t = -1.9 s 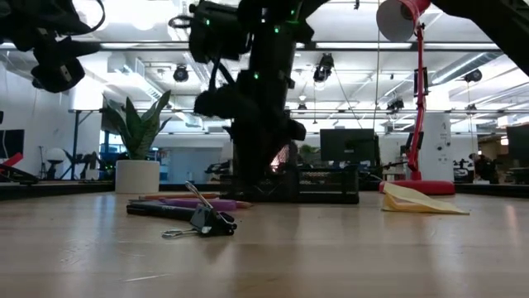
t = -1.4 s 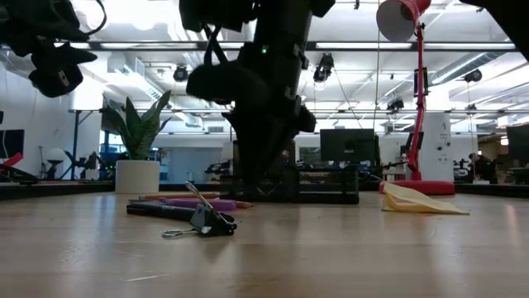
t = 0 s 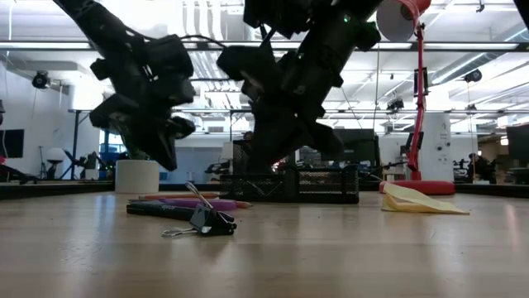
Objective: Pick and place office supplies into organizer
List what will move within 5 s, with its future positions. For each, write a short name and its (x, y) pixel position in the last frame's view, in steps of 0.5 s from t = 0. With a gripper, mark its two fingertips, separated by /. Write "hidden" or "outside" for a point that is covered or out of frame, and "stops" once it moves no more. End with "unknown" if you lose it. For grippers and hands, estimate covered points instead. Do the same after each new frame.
robot's left gripper: (172, 170)/(172, 170) (176, 184)/(176, 184) (178, 185)/(178, 185) (179, 183)/(179, 183) (175, 181)/(175, 181) (176, 173)/(176, 173) (178, 173)/(178, 173) (179, 172)/(179, 172) (176, 173)/(176, 173) (164, 180)/(164, 180) (173, 183)/(170, 184)
robot's right gripper: (249, 173)/(249, 173) (250, 185)/(251, 185) (246, 202)/(246, 203) (242, 198)/(242, 198) (254, 199)/(255, 200) (243, 190)/(253, 192) (240, 198)/(251, 200) (243, 208)/(248, 207) (249, 213)/(250, 213) (252, 216)/(252, 216) (252, 217)/(252, 217)

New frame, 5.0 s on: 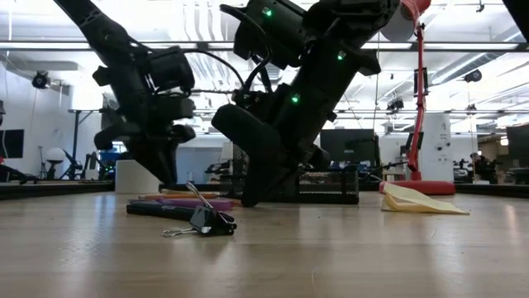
red pencil: (204, 197) (204, 197) (204, 197) (204, 197) (210, 184) (220, 117) (224, 117) (236, 134) (250, 143) stops
robot's left gripper: (173, 183)/(170, 184) (174, 183)/(165, 185) (172, 191)/(163, 194) (168, 198)/(163, 200) (160, 190)/(160, 190) (182, 104)/(181, 104) (193, 95)/(193, 96) (212, 106)/(211, 106) (232, 113)/(230, 114) (233, 112)/(226, 118) (184, 105)/(171, 113)
robot's right gripper: (252, 217)/(252, 217) (252, 218)/(253, 218) (252, 217)/(253, 217) (252, 216)/(252, 216) (254, 196)/(257, 196) (283, 53)/(291, 56) (291, 27)/(299, 31) (292, 30)/(299, 33) (290, 35)/(296, 39) (292, 40)/(298, 43) (279, 51)/(285, 55)

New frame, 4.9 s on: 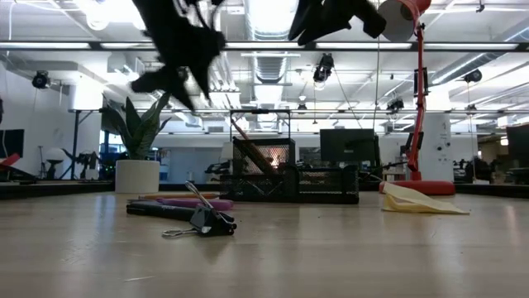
orange pencil: (179, 197) (179, 197) (179, 197) (179, 197) (179, 197) (179, 197) (181, 197) (180, 197) (177, 197) (187, 198) (201, 199)
robot's left gripper: (206, 99)/(194, 109) (138, 118)/(127, 118) (120, 114)/(114, 104) (117, 116)/(116, 103) (122, 109)/(120, 97) (123, 110)/(120, 97) (129, 104)/(127, 91) (128, 105)/(126, 91) (128, 105)/(126, 91) (128, 105)/(126, 91) (138, 86)/(136, 71)
robot's right gripper: (289, 41)/(295, 45) (240, 116)/(248, 121) (197, 162)/(206, 164) (190, 184)/(198, 185) (195, 188)/(203, 189) (196, 196)/(204, 196) (179, 188)/(187, 189) (180, 199)/(187, 199) (183, 203)/(185, 203) (171, 155)/(171, 155) (227, 106)/(227, 106)

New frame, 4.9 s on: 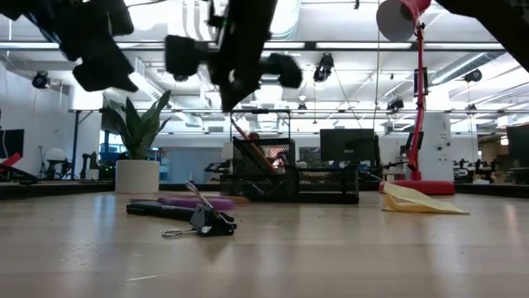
orange pencil: (202, 199) (200, 199) (198, 200) (198, 200) (201, 200) (199, 200) (190, 199) (185, 199) stops
robot's left gripper: (135, 89)/(132, 74) (128, 104)/(127, 91) (103, 134)/(104, 124) (108, 143)/(110, 133) (114, 142)/(115, 132) (117, 140)/(118, 130) (118, 138)/(120, 129) (118, 147)/(116, 141) (124, 163)/(122, 159) stops
robot's right gripper: (224, 110)/(224, 110) (214, 167)/(215, 167) (201, 181)/(214, 183) (211, 205)/(222, 205) (218, 219)/(226, 217) (223, 218)/(224, 218) (206, 192)/(206, 192) (220, 183)/(221, 183) (228, 196)/(228, 196) (236, 197)/(237, 197) (236, 196)/(236, 196)

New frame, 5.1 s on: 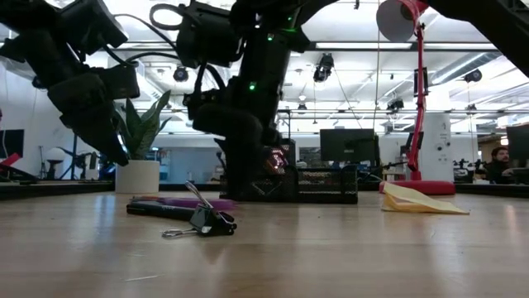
orange pencil: (184, 199) (182, 188) (182, 193) (181, 193) (179, 193) (177, 194) (181, 184) (190, 140) (209, 112) (235, 109) (250, 131)
robot's left gripper: (125, 162)/(124, 159) (130, 155)/(129, 152) (134, 161)/(128, 163) (136, 179)/(128, 183) (135, 179)/(120, 184) (133, 190)/(123, 195) (129, 195)/(128, 196) (148, 138)/(148, 139) (162, 86)/(161, 86) (209, 83)/(208, 84) (224, 103)/(223, 104)
robot's right gripper: (232, 197)/(232, 197) (233, 203)/(233, 203) (228, 203)/(228, 203) (225, 204)/(225, 203) (223, 202)/(223, 202) (221, 202)/(221, 202) (220, 201)/(220, 201) (232, 132)/(232, 132) (282, 19)/(283, 19) outside outside

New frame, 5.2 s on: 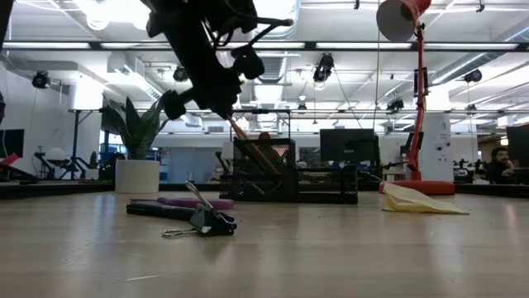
purple-handled scissors: (187, 203) (187, 203) (187, 203) (187, 203) (187, 203) (185, 203) (184, 203) (180, 203) (199, 191) (246, 150) (251, 81)
robot's left gripper: (227, 115)/(226, 115) (234, 108)/(227, 113) (224, 67)/(214, 82) (143, 102)/(139, 99) (101, 128)/(98, 124) (103, 126)/(99, 121) (105, 125)/(101, 121) (105, 124)/(102, 121) (107, 118)/(104, 112) (121, 85)/(121, 76) (122, 77)/(122, 68)
robot's right gripper: outside outside outside (254, 88)/(255, 88) (183, 164)/(200, 166) (196, 190)/(210, 189) (197, 206)/(210, 204) (206, 215)/(210, 213) (226, 203)/(228, 201) (268, 147)/(268, 145) (273, 87)/(278, 87)

